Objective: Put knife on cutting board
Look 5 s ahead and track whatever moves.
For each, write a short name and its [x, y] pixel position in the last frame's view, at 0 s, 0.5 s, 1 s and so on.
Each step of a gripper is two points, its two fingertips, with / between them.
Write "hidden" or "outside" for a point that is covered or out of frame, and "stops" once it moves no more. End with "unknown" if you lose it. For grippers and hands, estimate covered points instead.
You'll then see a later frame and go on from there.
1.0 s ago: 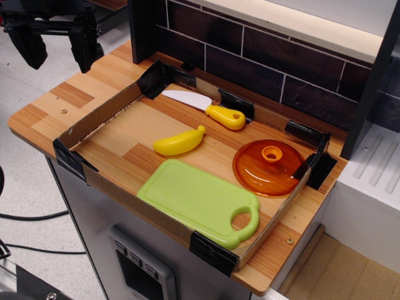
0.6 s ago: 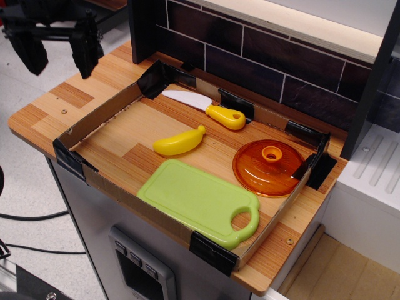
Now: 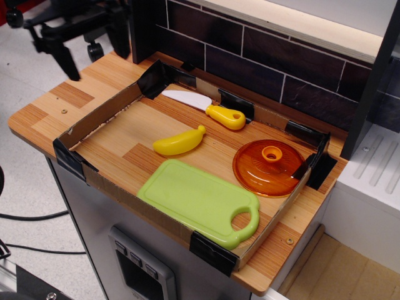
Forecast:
toy knife with yellow handle: [206, 109] [206, 109] [206, 109] [206, 109] [206, 110] [205, 112] [205, 111] [208, 103] [212, 65] [180, 110] [170, 156]
black robot gripper: [76, 79]/[125, 58] [137, 92]/[165, 66] [189, 101]/[209, 74] [207, 116]/[230, 89] [217, 133]/[242, 112] [221, 143]/[246, 122] [225, 143]/[244, 126] [227, 138]/[245, 124] [231, 105]/[252, 87] [213, 144]/[231, 123] [203, 170]/[222, 146]

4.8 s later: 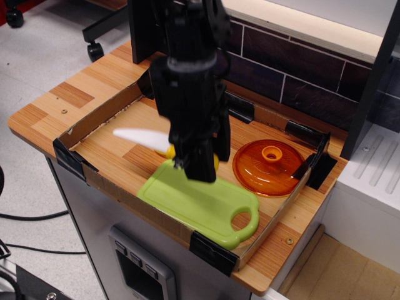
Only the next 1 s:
toy knife with yellow handle: [169, 149] [172, 167] [175, 184]
black robot gripper: [204, 181]/[221, 159] [202, 154]/[224, 127] [199, 127]/[226, 95]

